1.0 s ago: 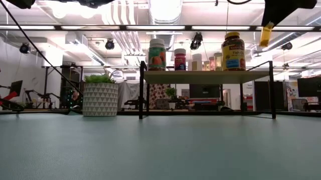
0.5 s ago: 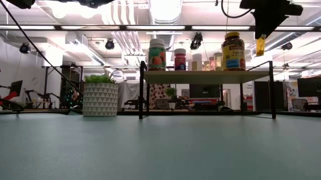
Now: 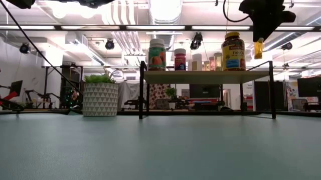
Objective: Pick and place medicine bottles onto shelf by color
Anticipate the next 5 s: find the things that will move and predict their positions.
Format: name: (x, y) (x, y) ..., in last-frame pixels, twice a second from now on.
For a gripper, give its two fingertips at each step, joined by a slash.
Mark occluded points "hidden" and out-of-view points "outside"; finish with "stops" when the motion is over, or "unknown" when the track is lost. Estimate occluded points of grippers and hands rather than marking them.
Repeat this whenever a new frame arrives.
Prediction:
amber pill bottle: (258, 48) (257, 54) (254, 60) (251, 62) stops
robot's left gripper: outside outside outside outside outside outside (97, 7)/(90, 5) (78, 18)/(76, 18) (70, 20)/(69, 20) (72, 27)/(72, 27) (74, 36)/(74, 36)
robot's right gripper: (254, 41)/(258, 42) (252, 47)/(256, 48) (249, 52)/(255, 53) (248, 46)/(255, 48) (234, 24)/(237, 28) (211, 4)/(209, 9) (189, 25)/(189, 25) (223, 22)/(223, 22) (247, 11)/(247, 11) (246, 30)/(246, 30) (259, 40)/(259, 40)

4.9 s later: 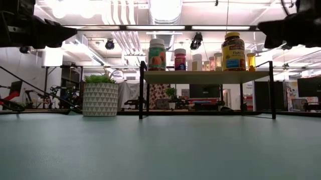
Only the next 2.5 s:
robot's left gripper: (74, 35)/(73, 35) (75, 43)/(75, 43) (76, 50)/(75, 50) (76, 55)/(75, 55) (76, 59)/(75, 60) (76, 65)/(75, 66)
robot's right gripper: (253, 36)/(253, 36) (251, 55)/(250, 55) (247, 59)/(247, 59) stops

